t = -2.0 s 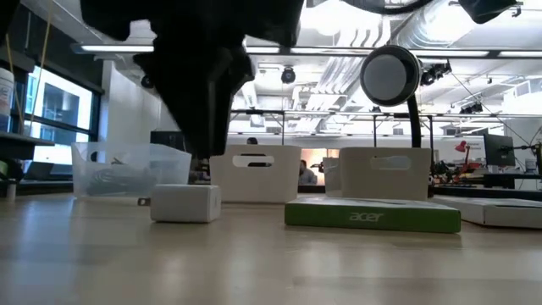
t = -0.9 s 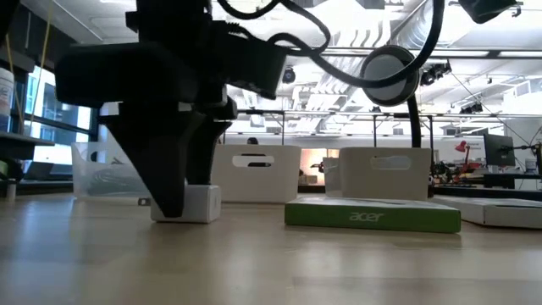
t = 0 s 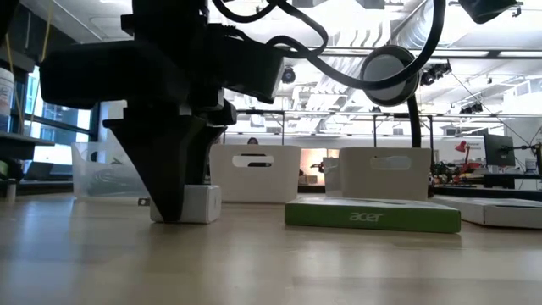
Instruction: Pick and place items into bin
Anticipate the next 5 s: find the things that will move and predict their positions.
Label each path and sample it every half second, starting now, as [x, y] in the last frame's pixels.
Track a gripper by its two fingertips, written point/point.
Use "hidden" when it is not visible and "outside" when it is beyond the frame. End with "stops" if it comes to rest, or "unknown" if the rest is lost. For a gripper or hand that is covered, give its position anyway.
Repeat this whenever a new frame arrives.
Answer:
white USB charger: [185, 203] [193, 192] [192, 191] [209, 166] [236, 125] [266, 86] [276, 89] [269, 114] hidden hidden hidden
robot's left gripper: [191, 184]/[177, 190] [199, 173]/[185, 178] [198, 172]/[185, 177] [200, 171]/[185, 177] [213, 154]/[199, 158] [273, 66]/[270, 69] [277, 80]/[274, 85] [273, 104]/[270, 107] [271, 128]/[268, 131] [270, 138]/[267, 141] [270, 138]/[267, 141]
robot's right gripper: outside/[478, 12] outside/[478, 12] outside/[478, 12] outside/[478, 12] outside/[478, 13] outside/[478, 13] [495, 0]/[477, 14] [479, 2]/[466, 16] outside/[461, 13] stops

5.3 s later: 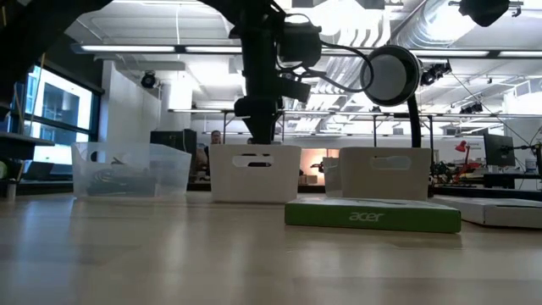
robot's left gripper: [269, 138]/[266, 141] [268, 138]/[264, 142] [267, 139]/[262, 142] [283, 105]/[279, 105] [341, 9]/[333, 6] [330, 47]/[315, 42] [362, 43]/[359, 31] [302, 82]/[302, 79] [279, 104]/[268, 110] [271, 136]/[256, 143] [280, 133]/[269, 140]
robot's right gripper: outside/[460, 14] outside/[460, 14] outside/[460, 14] outside/[461, 13] [504, 15]/[489, 30] [489, 45]/[471, 63] [479, 60]/[457, 75] [460, 93]/[440, 105] [447, 104]/[431, 120] [467, 138]/[453, 151] [462, 166]/[448, 176]

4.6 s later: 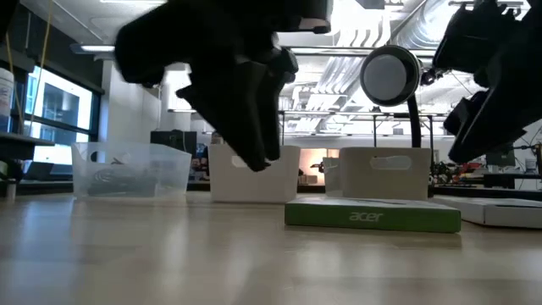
green and white Acer box: [373, 214] [373, 214] [373, 214] [374, 214] [376, 214] [371, 207] [355, 188] [368, 184] [361, 175] [375, 169] [384, 167]
robot's left gripper: [276, 136]/[263, 142] [275, 134]/[264, 142] [260, 155]/[252, 164] [279, 176]/[272, 182] [282, 188]/[278, 187] [295, 185]/[293, 180] [286, 188]/[282, 184] [293, 185]/[287, 179] [291, 186]/[284, 180] [326, 172]/[324, 166] [352, 156]/[352, 145]
robot's right gripper: [467, 148]/[453, 160] [466, 177]/[450, 185] [462, 211]/[446, 212] [458, 209]/[443, 210] [453, 206]/[437, 207] [454, 203]/[435, 207] [435, 160]/[414, 166] [416, 161]/[398, 156] [402, 146]/[384, 139] [392, 124]/[372, 116] [404, 142]/[383, 133]

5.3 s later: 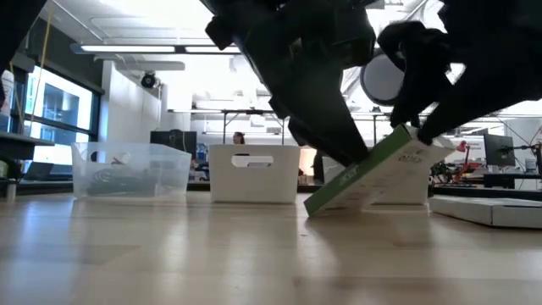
green and white Acer box: [379, 172] [390, 193] [397, 206] [397, 210] [395, 216] stops
robot's left gripper: [366, 143]/[367, 129] [380, 133]/[380, 112] [320, 171]/[311, 172] [307, 142]/[300, 153] [305, 138]/[299, 150] [300, 139]/[293, 151] [300, 133]/[297, 146] [295, 131]/[294, 144] [300, 150]/[298, 162] [314, 173]/[314, 177] [332, 192]/[336, 193]
robot's right gripper: [397, 139]/[379, 129] [368, 119]/[357, 110] [424, 151]/[405, 147] [456, 181]/[436, 184] [433, 155]/[420, 162] [425, 166]/[417, 182] [418, 173]/[416, 189] [403, 177]/[405, 191] [404, 188]/[407, 202] [411, 188]/[413, 203] [412, 203]/[416, 218]

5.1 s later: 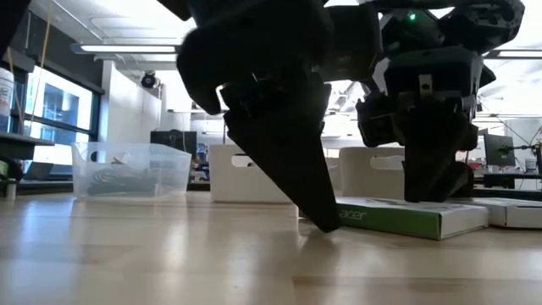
green and white Acer box: [394, 216] [391, 215] [394, 195] [410, 180] [402, 182] [412, 153] [403, 115] [393, 94] [384, 116] [380, 136] [377, 141]
robot's left gripper: [331, 192]/[335, 193] [339, 189]/[344, 190] [339, 190]/[340, 190] [337, 189]/[337, 190] [326, 194]/[327, 195] [301, 130]/[300, 131] [270, 104]/[269, 104] [274, 81]/[273, 81] outside outside outside
robot's right gripper: [413, 206]/[416, 221] [399, 192]/[402, 211] [410, 172]/[413, 197] [389, 141]/[391, 170] [382, 159]/[382, 165] [395, 133]/[396, 139] [392, 92]/[392, 97] [387, 83]/[388, 88] [379, 109]/[381, 112] [372, 130]/[374, 133] [369, 137]/[374, 141]

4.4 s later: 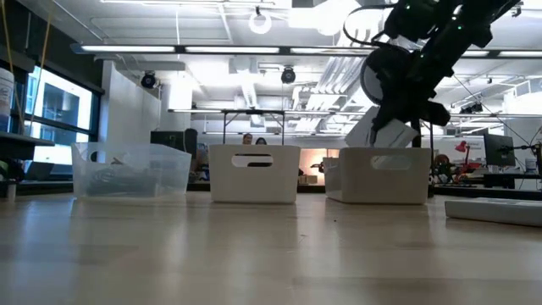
green and white Acer box: [381, 135] [377, 140] [375, 147] [376, 163] [376, 169] stops
robot's left gripper: outside outside outside outside outside outside outside [384, 6]/[385, 5] [416, 46]/[417, 44] [437, 62]/[438, 61] [455, 34]/[457, 32]
robot's right gripper: [375, 129]/[378, 131] [370, 138]/[375, 142] [368, 136]/[372, 140] [366, 134]/[371, 139] [363, 124]/[372, 133] [382, 82]/[387, 95] [446, 71]/[447, 88] [501, 88]/[500, 105] [522, 127]/[520, 139] outside outside

